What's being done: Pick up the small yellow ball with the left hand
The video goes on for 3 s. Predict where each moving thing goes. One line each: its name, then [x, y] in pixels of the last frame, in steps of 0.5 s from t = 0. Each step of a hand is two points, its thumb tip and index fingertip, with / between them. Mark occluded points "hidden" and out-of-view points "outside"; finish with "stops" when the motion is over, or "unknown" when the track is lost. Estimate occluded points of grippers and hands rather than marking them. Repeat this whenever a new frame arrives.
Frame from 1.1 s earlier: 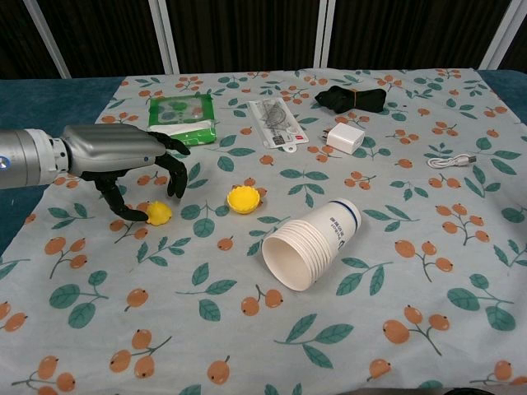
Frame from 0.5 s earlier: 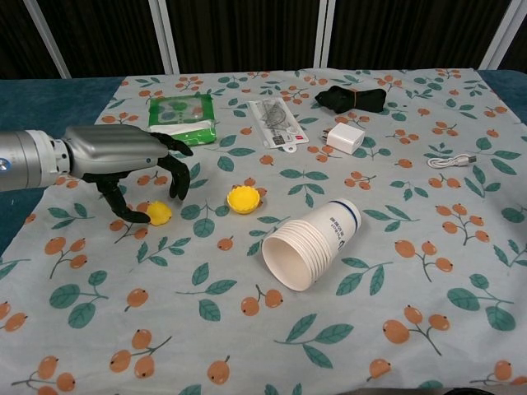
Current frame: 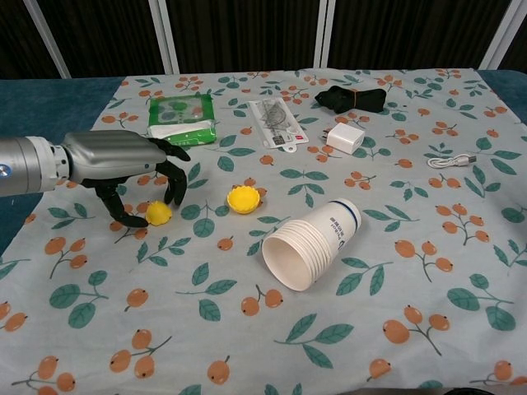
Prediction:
small yellow ball: [158, 213] [156, 215] [157, 212] [186, 165] [238, 165] [245, 187] [245, 195]
left robot hand: [147, 224]/[177, 205] [145, 223]/[169, 208] [147, 218]/[167, 205] [177, 170]/[195, 155] [231, 171]/[245, 156] [238, 193]/[253, 178] [235, 202]/[269, 170]

